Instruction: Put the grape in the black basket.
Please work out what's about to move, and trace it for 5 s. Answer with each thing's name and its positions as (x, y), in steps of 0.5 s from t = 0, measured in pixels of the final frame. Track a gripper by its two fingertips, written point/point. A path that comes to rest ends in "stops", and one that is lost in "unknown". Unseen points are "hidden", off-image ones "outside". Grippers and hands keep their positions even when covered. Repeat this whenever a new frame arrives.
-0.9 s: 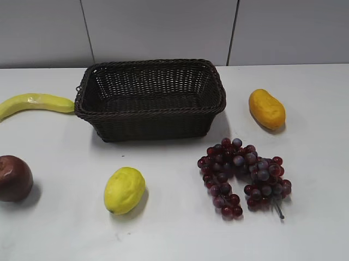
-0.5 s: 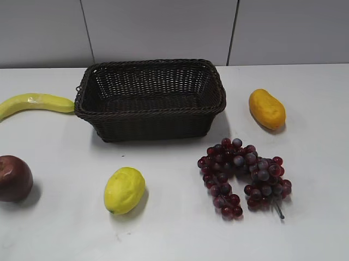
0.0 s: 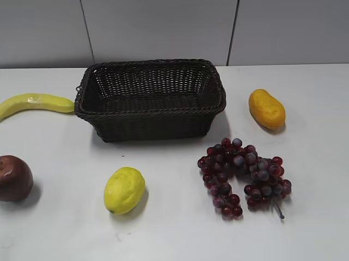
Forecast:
dark red grape bunch: (244, 177) (244, 177) (244, 177) (244, 177) (244, 177) (244, 177) (245, 177) (246, 178) (242, 151) (233, 95) (224, 39)
robot's right gripper: outside outside outside (283, 133)/(317, 119) (257, 159)/(287, 145) (240, 165)/(267, 153) (236, 178)/(260, 167) (242, 177)/(255, 171) (244, 153)/(257, 148) (244, 57)/(258, 52) outside

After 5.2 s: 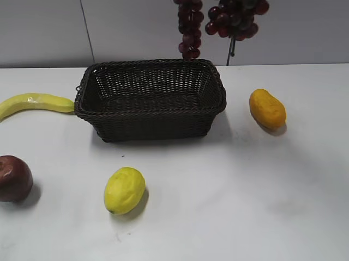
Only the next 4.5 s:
dark red grape bunch: (221, 16) (194, 39) (172, 64) (151, 90) (147, 95) stops
robot's right gripper: outside (166, 38)/(178, 35) (158, 74)/(168, 71) (146, 79)/(171, 71) (153, 40)/(180, 31) (215, 9)/outside (276, 71)/(312, 56) outside outside outside

